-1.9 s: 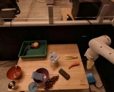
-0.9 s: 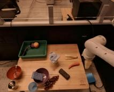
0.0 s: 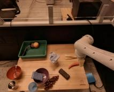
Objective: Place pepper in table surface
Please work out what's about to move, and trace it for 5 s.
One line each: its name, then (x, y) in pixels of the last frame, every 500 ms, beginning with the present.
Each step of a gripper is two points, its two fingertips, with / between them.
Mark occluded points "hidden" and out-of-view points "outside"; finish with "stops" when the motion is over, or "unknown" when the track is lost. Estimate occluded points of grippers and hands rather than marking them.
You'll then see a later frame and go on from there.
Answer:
robot's right gripper: (81, 65)/(75, 53) (78, 64)/(71, 53) (76, 63)/(69, 53) (74, 63)/(67, 53) (73, 62)/(65, 52) (71, 62)/(63, 52) (70, 62)/(62, 53) (71, 68)/(64, 59) (71, 69)/(66, 63) (70, 67)/(69, 65) (69, 66)/(69, 65)

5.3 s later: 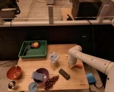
red chili pepper: (76, 66) (78, 62) (80, 59) (82, 57) (80, 58) (77, 60) (74, 64) (73, 66) (73, 66) (73, 67) (73, 67)
robot's right gripper: (69, 66)/(69, 66) (70, 63)/(70, 63) (73, 59)/(72, 58) (74, 55)/(74, 55) (73, 55)/(73, 55) (69, 59)/(69, 59) (67, 63)/(67, 62) (68, 67)/(65, 61) (69, 69)/(64, 59) stops

